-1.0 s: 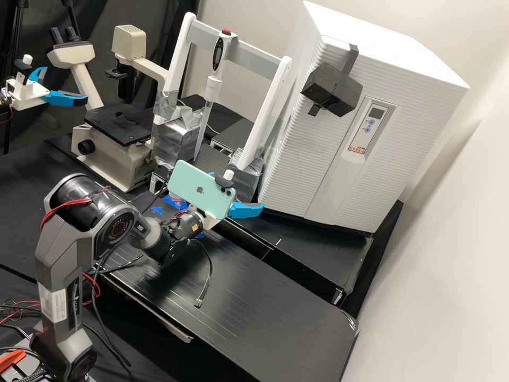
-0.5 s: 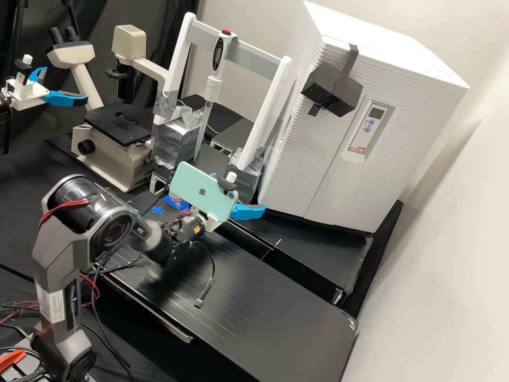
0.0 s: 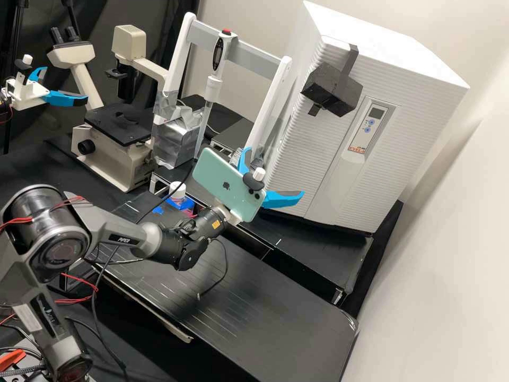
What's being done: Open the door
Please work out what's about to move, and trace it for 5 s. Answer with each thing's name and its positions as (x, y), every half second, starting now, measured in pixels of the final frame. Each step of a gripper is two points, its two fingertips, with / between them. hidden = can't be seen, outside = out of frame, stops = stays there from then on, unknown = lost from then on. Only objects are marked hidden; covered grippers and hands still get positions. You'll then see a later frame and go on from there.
white incubator door: (355, 140) (355, 140) (355, 140) (355, 140) (355, 140) (356, 140) (356, 141) (357, 142) (366, 152) (386, 172) (396, 180)
right gripper: (251, 148)/(304, 193) (267, 121)/(324, 163) (282, 119)/(333, 161) (289, 120)/(333, 158) (291, 122)/(326, 150) (293, 125)/(320, 143) (294, 127)/(316, 142) (295, 130)/(313, 141) (308, 152)/(321, 163) (346, 193)/(355, 205) (352, 222)/(356, 229)

